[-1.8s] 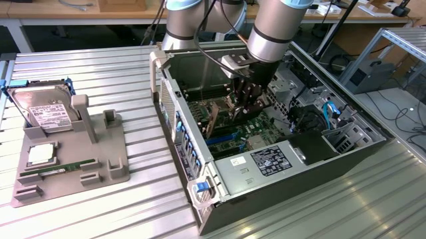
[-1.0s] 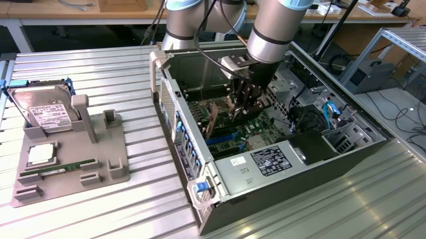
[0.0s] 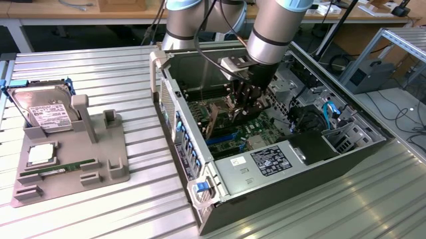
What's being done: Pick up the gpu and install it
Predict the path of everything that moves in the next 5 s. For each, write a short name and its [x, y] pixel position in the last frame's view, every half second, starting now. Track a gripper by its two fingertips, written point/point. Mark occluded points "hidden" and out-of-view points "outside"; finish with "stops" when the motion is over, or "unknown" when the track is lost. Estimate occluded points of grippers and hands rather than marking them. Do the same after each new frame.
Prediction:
black graphics card with metal bracket: [238, 117] [238, 117] [238, 118] [238, 119] [237, 118] [236, 117] [235, 118] [233, 120] [230, 123] [228, 125] [225, 127]
gripper: [236, 112]/[240, 116] [236, 112]/[240, 117] [236, 113]/[239, 118] [236, 114]/[240, 118] [237, 112]/[240, 117] [237, 111]/[240, 116] [237, 112]/[240, 117] [235, 114]/[238, 119] [232, 117]/[235, 122] [228, 120]/[232, 125] [224, 123]/[227, 128]

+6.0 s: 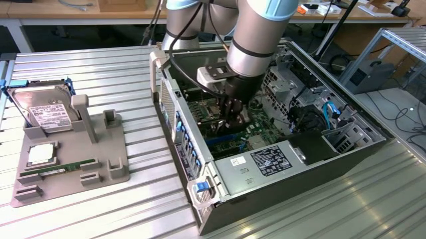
black graphics card with metal bracket: [220, 129] [219, 130] [218, 130] [218, 131] [218, 132] [219, 132] [220, 131] [221, 130] [222, 131] [225, 132] [228, 134]
gripper: [222, 124]/[225, 129] [220, 124]/[223, 130] [220, 125]/[223, 130] [220, 126]/[223, 131] [220, 126]/[222, 131] [220, 124]/[223, 130] [221, 124]/[224, 130] [222, 124]/[225, 130] [223, 125]/[226, 131] [226, 129]/[229, 135] [231, 128]/[234, 134]

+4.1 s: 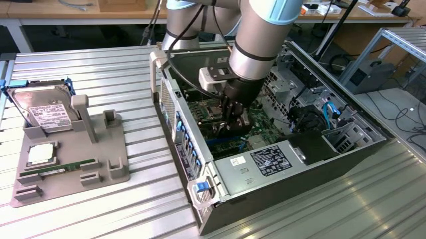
black graphics card with metal bracket: [222, 131] [226, 133] [229, 133] [230, 131] [231, 130] [232, 130] [231, 130] [230, 129] stops
gripper: [224, 126]/[226, 131] [227, 129]/[230, 135] [231, 128]/[234, 134] [231, 128]/[234, 133] [233, 124]/[236, 130] [233, 124]/[236, 130] [231, 121]/[234, 127] [231, 124]/[234, 130] [230, 122]/[233, 127] stops

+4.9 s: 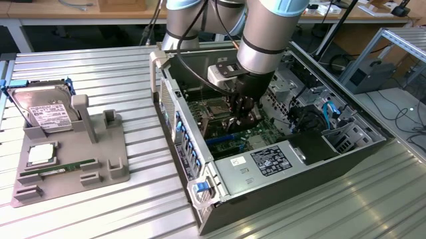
black graphics card with metal bracket: [230, 127] [226, 128] [223, 128] [221, 129] [219, 130] stops
gripper: [232, 121]/[236, 126] [228, 122]/[231, 127] [226, 123]/[228, 128] [222, 124]/[225, 129] [221, 125]/[224, 130] stops

